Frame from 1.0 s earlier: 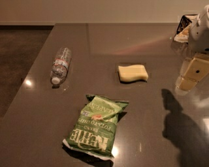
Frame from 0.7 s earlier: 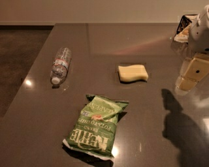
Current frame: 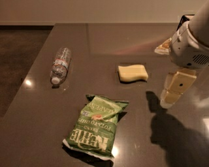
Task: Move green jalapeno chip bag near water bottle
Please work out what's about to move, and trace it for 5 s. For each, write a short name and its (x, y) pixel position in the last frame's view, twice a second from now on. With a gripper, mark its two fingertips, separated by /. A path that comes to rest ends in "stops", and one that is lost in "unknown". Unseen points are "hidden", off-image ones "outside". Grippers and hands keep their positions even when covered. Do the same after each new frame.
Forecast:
green jalapeno chip bag: (96, 127) (96, 127) (96, 127) (96, 127) (96, 127) (96, 127) (96, 127) (94, 123) (92, 114) (84, 101) (78, 91)
robot gripper: (165, 106)/(155, 51) (155, 117)/(142, 61) (146, 128)/(130, 71) (143, 130)/(126, 73) (133, 135)/(115, 77) (122, 139)/(103, 85) (113, 138)/(96, 93) (106, 126)/(97, 102) (100, 113)/(95, 99) (93, 100)/(89, 88) (86, 91)/(84, 79)

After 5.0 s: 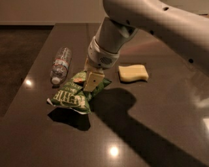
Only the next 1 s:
green jalapeno chip bag: (78, 91) (74, 87) (69, 83)
robot gripper: (86, 91)/(84, 79) (81, 87)/(80, 76) (76, 84)/(75, 74)

